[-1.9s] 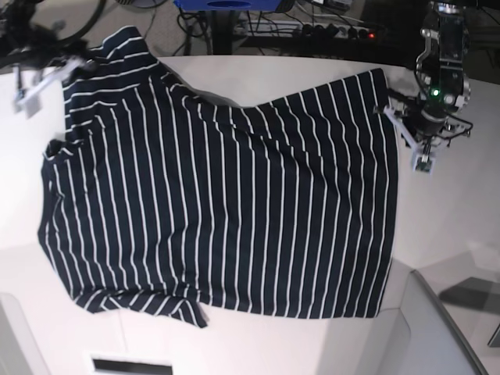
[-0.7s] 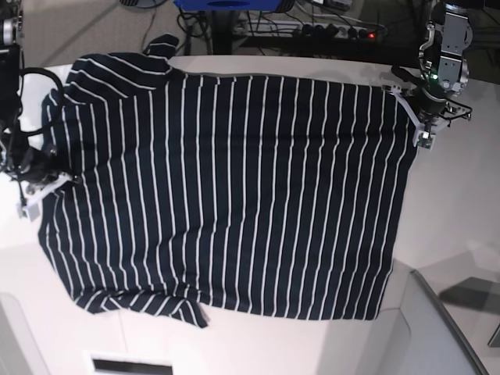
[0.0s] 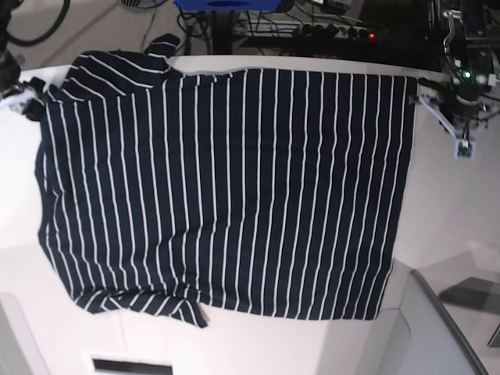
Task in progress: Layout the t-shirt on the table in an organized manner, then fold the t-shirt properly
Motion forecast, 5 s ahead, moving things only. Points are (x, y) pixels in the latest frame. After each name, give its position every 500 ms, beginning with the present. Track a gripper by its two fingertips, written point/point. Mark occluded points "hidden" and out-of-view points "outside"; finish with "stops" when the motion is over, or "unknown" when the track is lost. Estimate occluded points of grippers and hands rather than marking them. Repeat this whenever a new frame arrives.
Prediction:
navy striped t-shirt: (222, 186) (222, 186) (222, 186) (222, 186) (221, 184) (221, 184) (221, 184) (219, 175) (224, 168) (223, 173) (219, 185)
robot's left gripper: (448, 125)/(447, 125) (441, 120)/(441, 120) (441, 113)/(441, 113) (434, 107)/(434, 107) (445, 75)/(413, 80) (429, 79)/(398, 87) (394, 95)/(391, 95) (394, 91)/(393, 91) (422, 91)/(421, 91) (420, 94)/(419, 94) (415, 134)/(414, 134)
robot's right gripper: (42, 123)/(28, 115) (70, 90)/(52, 81) (88, 88)/(69, 81) (89, 75)/(88, 75) (87, 72)/(86, 72) (88, 70)/(87, 70) (88, 70)/(87, 70) (80, 73)/(79, 73) (82, 61)/(81, 62) (71, 89)/(70, 89) (69, 134)/(68, 134)

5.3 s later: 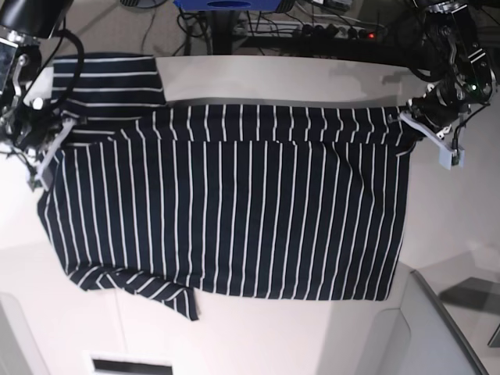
navy striped t-shirt: (217, 191) (218, 192) (219, 193) (220, 194) (220, 197) (221, 201) (221, 202) (221, 202) (221, 202) (221, 202) (223, 205)
robot's left gripper: (408, 135)/(407, 135) (421, 109)/(419, 109) (437, 105)/(435, 106) (419, 144)/(418, 144) (405, 171)/(404, 171) (412, 170)/(411, 170) (411, 170)/(409, 170) (477, 180)/(437, 197) (463, 115)/(418, 112) stops
robot's right gripper: (71, 144)/(70, 145) (72, 122)/(71, 122) (78, 121)/(76, 121) (86, 141)/(85, 141) (84, 163)/(83, 164) (87, 180)/(86, 181) (93, 184)/(91, 185) (61, 179)/(34, 178) (87, 113)/(63, 111) (84, 109)/(83, 109) (65, 176)/(64, 176)

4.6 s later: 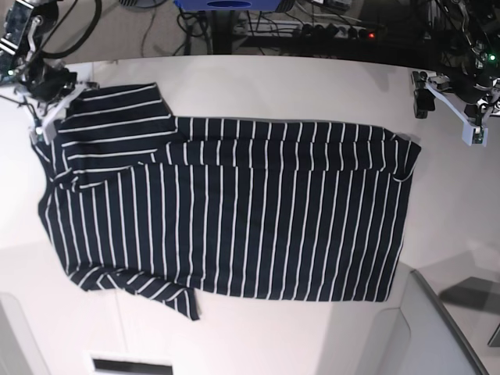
robot's left gripper: (463, 116)/(418, 112) (459, 117)/(415, 114) (456, 111)/(413, 109) (456, 111)/(413, 109) (444, 96)/(410, 97) (442, 97)/(412, 98) (424, 109)/(395, 113) (412, 132)/(412, 132) (406, 142)/(406, 142) (393, 185)/(393, 186) (390, 210)/(390, 210)
robot's right gripper: (83, 112)/(82, 112) (73, 194)/(72, 194) (96, 232)/(95, 232) (113, 257)/(91, 254) (62, 133)/(45, 120) (52, 153)/(44, 136) (52, 140)/(51, 139) stops

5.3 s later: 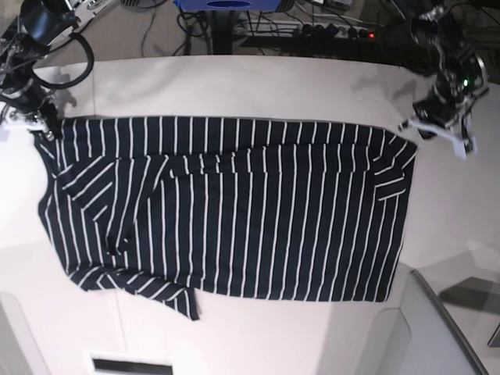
navy striped t-shirt: (223, 206) (223, 206) (223, 206) (223, 206) (228, 202) (234, 199) (239, 201) (245, 207) (248, 192) (248, 200) (248, 216)
robot's left gripper: (422, 136)/(422, 136) (425, 118)/(397, 135) (415, 139)/(397, 152) (416, 149)/(401, 161) (421, 143)/(420, 144) (437, 163)/(435, 163) (445, 159)/(444, 159) (466, 171)/(465, 172) (455, 130)/(454, 131) (448, 144)/(447, 144) (462, 180)/(460, 181)
robot's right gripper: (55, 139)/(55, 138) (55, 139)/(55, 138) (55, 139)/(55, 138) (55, 139)/(55, 138) (55, 139)/(54, 138) (33, 148)/(32, 147) (46, 161)/(46, 161) (51, 186)/(50, 186) (57, 149)/(57, 148) (58, 178)/(57, 178) (53, 231)/(52, 230)

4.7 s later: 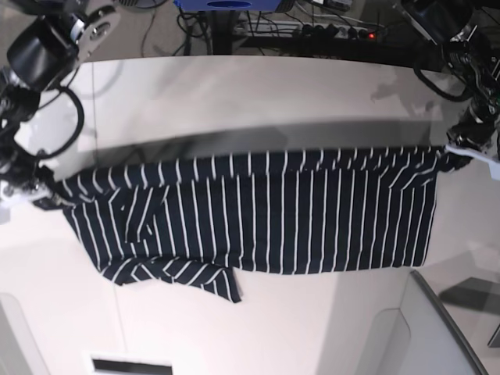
navy striped t-shirt: (248, 214) (248, 218) (247, 201) (246, 183) (245, 166) (244, 164) stops
robot's left gripper: (457, 162)/(455, 163) (461, 171)/(460, 172) (455, 121)/(454, 122) (448, 111)/(447, 111) (439, 94)/(438, 95) (440, 96)/(439, 96) (442, 102)/(441, 102) (456, 85)/(441, 97) (487, 153)/(458, 163) (431, 188)/(424, 188) (383, 186)/(383, 186)
robot's right gripper: (56, 205)/(56, 204) (52, 206)/(51, 206) (62, 141)/(61, 140) (65, 122)/(64, 122) (63, 114)/(63, 113) (63, 104)/(62, 103) (73, 116)/(59, 103) (51, 117)/(36, 101) (29, 118)/(14, 102) (31, 116)/(16, 100) (35, 114)/(20, 98)

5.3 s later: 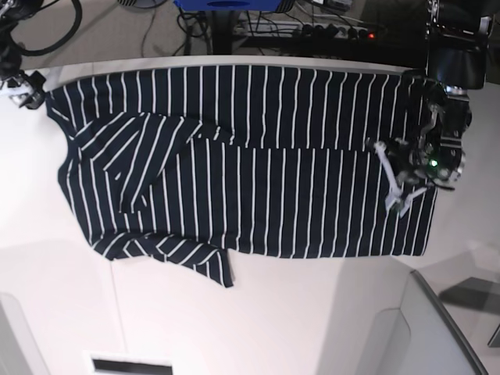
navy striped t-shirt: (242, 162) (243, 162) (244, 161) (244, 161) (244, 161) (244, 161) (230, 166) (228, 165) (234, 158) stops
robot's left gripper: (388, 164)/(388, 164) (415, 152)/(415, 152) (458, 160)/(458, 160) (427, 137)/(427, 137) (425, 122)/(425, 122) (421, 103)/(421, 103) (399, 124)/(399, 124) (404, 111)/(404, 111) (438, 133)/(438, 133) (420, 124)/(420, 124) (421, 120)/(421, 120)
robot's right gripper: (36, 112)/(22, 96) (37, 111)/(22, 95) (37, 112)/(22, 96) (48, 114)/(32, 100) (93, 119)/(85, 119) (85, 117)/(84, 117) (68, 112)/(67, 112) (65, 112)/(64, 111) (85, 136)/(84, 136) (122, 135)/(122, 135) (129, 144)/(129, 143)

